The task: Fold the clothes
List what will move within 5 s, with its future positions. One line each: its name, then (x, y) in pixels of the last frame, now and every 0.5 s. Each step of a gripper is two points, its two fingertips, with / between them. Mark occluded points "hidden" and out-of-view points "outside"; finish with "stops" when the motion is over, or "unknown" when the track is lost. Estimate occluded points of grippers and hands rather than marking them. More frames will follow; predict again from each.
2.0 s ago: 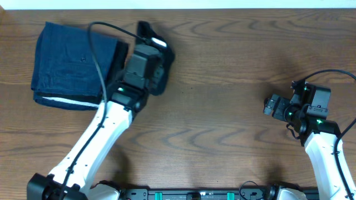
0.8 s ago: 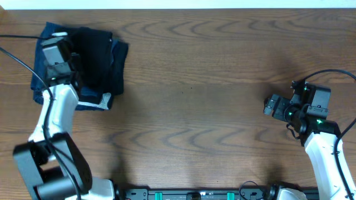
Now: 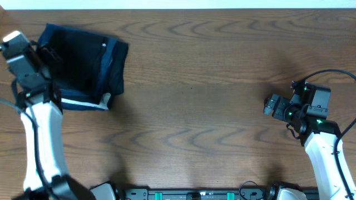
robot's left gripper: (23, 61)/(43, 48) (80, 69)/(81, 69) (80, 60)/(81, 59) (57, 66)/(58, 64) (52, 80)/(68, 60) (56, 86)/(72, 65) stops
robot's right gripper: (267, 100)/(291, 108) (267, 100)/(291, 108) (267, 100)/(291, 108) (267, 100)/(291, 108) (267, 100)/(291, 108) (267, 100)/(291, 108) (269, 98)/(294, 106) (261, 103)/(292, 99) (259, 116)/(291, 107) (250, 112)/(278, 104) (257, 112)/(285, 111)

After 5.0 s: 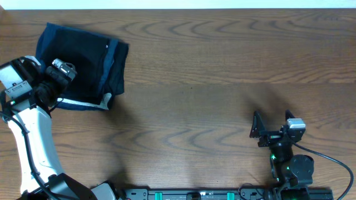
robot's left gripper: (56, 86)/(72, 65) (56, 86)/(72, 65) (56, 86)/(72, 65) (56, 86)/(72, 65) (80, 66)/(107, 56) (93, 123)/(123, 125) (107, 145)/(133, 146) (109, 115)/(134, 117) (99, 110)/(125, 108) (99, 112)/(127, 111) (101, 111)/(131, 113)

